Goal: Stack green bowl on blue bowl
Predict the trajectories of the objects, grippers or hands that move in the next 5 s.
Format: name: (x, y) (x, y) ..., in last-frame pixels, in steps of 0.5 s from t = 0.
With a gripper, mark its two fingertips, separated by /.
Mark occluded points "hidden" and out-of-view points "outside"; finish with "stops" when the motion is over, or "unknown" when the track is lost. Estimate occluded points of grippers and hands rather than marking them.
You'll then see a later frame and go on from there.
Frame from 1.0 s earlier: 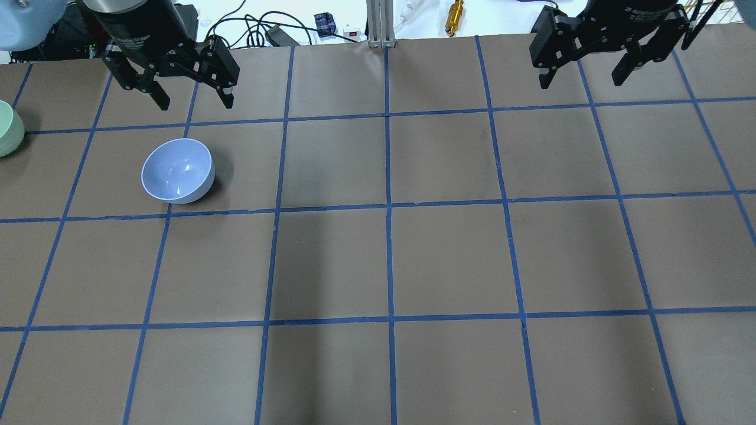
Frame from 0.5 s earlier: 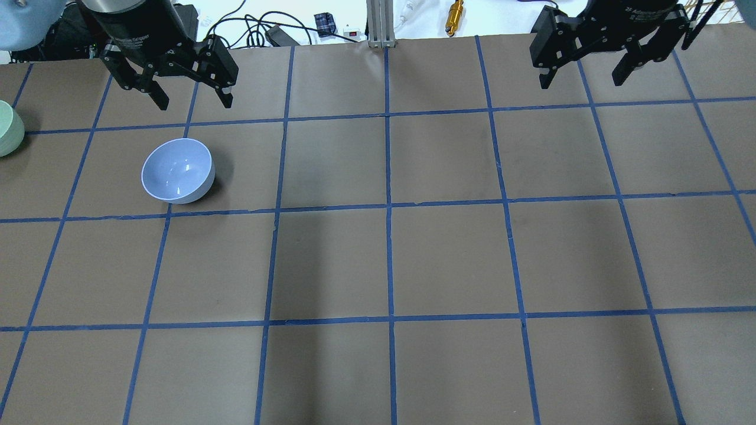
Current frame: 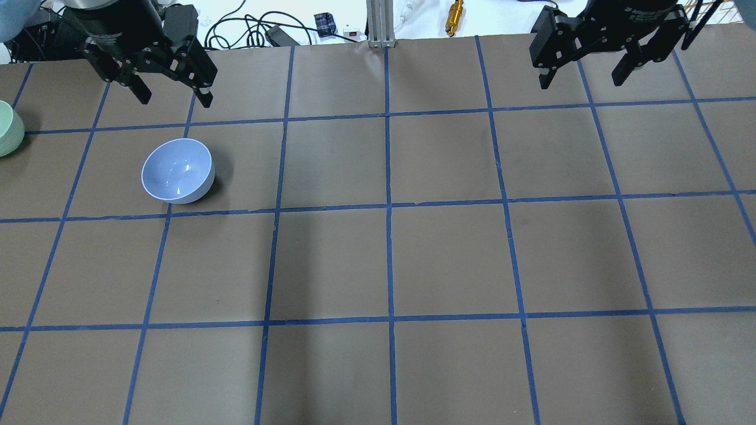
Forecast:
robot's left gripper: (148, 102)/(204, 105) (44, 108)/(87, 121) outside outside outside outside outside outside outside outside outside

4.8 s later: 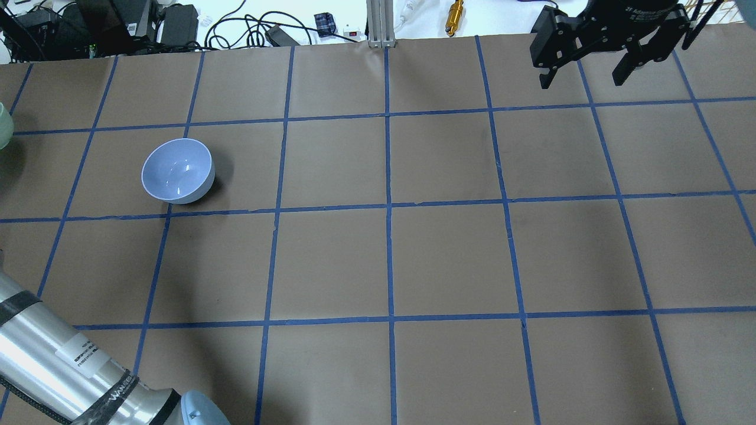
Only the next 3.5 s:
green bowl: (4, 125) (5, 107) (48, 119) (96, 134) (132, 134) (149, 144) (161, 154) (169, 165)
robot's left gripper: outside outside (6, 147)/(6, 150) (101, 164)/(101, 166) (149, 163)/(150, 165) (170, 180)/(171, 182) (165, 166)/(173, 187) (139, 139)/(167, 165)

